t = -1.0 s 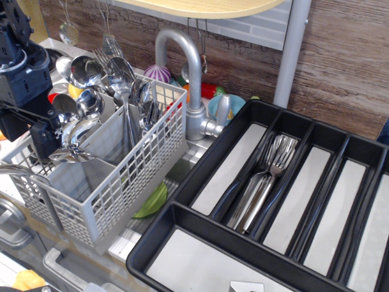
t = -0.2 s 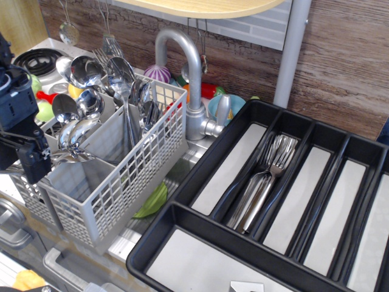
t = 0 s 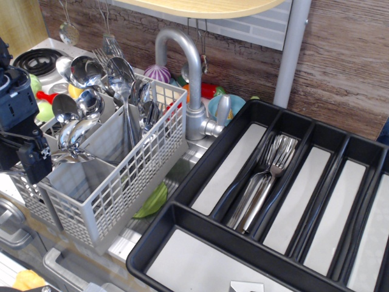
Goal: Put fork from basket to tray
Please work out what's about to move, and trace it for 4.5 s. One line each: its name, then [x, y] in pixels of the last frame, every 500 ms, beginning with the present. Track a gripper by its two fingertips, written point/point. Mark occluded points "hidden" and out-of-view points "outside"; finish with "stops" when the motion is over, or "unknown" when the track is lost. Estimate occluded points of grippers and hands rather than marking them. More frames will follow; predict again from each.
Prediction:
silver fork: [50, 185] [50, 183] [47, 179] [68, 137] [156, 126] [232, 147] [232, 158] [223, 174] [219, 184] [194, 200]
black robot gripper: [4, 170]/[35, 182] [1, 182]/[23, 191] [0, 175]/[13, 183] [20, 105]/[35, 114] [119, 109]/[155, 114] [199, 134]/[236, 138] [205, 144]/[238, 153] [196, 163]/[226, 171] [191, 174]/[219, 181] [184, 172]/[223, 181]

